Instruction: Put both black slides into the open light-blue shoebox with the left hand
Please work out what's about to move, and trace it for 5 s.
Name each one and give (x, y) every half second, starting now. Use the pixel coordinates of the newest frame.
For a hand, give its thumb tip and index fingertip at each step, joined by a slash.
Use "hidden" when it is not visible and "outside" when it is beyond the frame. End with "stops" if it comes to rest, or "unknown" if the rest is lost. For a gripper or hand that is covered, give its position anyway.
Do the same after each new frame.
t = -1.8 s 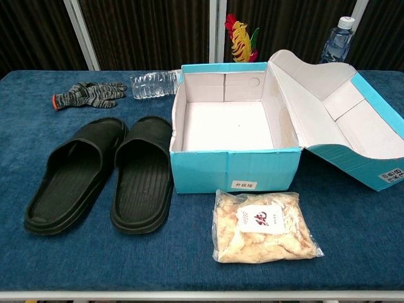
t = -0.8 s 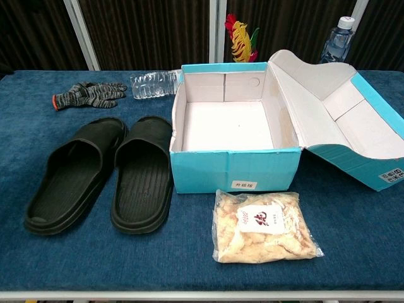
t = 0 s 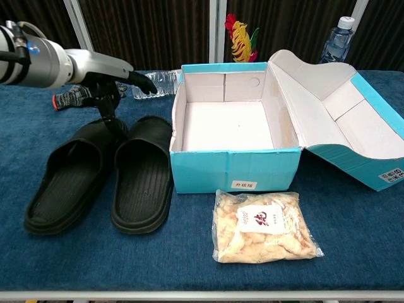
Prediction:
black slide sandal: (143, 175) (144, 175) (136, 155) (128, 128) (152, 82) (215, 65) (241, 88) (248, 104) (251, 121) (251, 131) (247, 126)
left robot hand: (125, 138)/(156, 92) (131, 148)/(160, 109) (123, 125)/(142, 96) (114, 95)/(125, 75) (136, 52)/(141, 34) (201, 41)/(198, 21) (226, 63)/(225, 41) (232, 78)/(232, 58) (238, 98)/(239, 76) (239, 110)/(239, 89) (242, 98)/(239, 50)

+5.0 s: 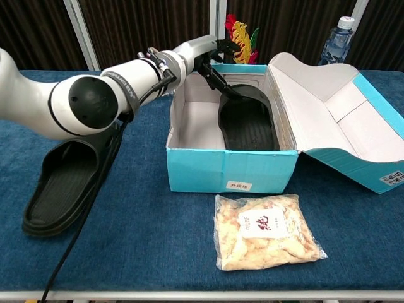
black slide sandal: (71, 177) (71, 177) (71, 177) (71, 177) (70, 179) (75, 179) (81, 144) (109, 63) (164, 64) (207, 83) (205, 104)
left robot hand: (242, 98)/(239, 50) (205, 69)/(218, 9) (80, 110)/(107, 60) (69, 141)/(106, 101) (78, 153)/(110, 122) (86, 151)/(108, 124) (83, 113)/(103, 90) (94, 33)/(108, 15) (152, 36)/(163, 13) (200, 58)/(210, 30) (198, 84)/(209, 52)

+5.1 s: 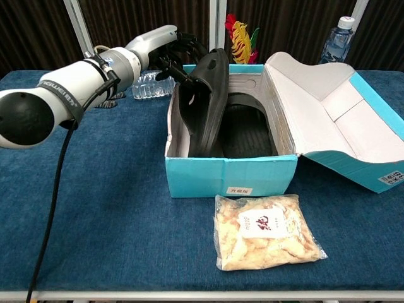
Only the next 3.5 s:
black slide sandal: (203, 107) (197, 119) (195, 129) stops
left robot hand: (197, 86)/(209, 54) (192, 102)/(205, 72) (187, 115)/(201, 85) (182, 107)/(194, 54) (188, 86)/(204, 58) (203, 81)/(219, 77) (192, 88)/(207, 82) (172, 56)/(188, 42)

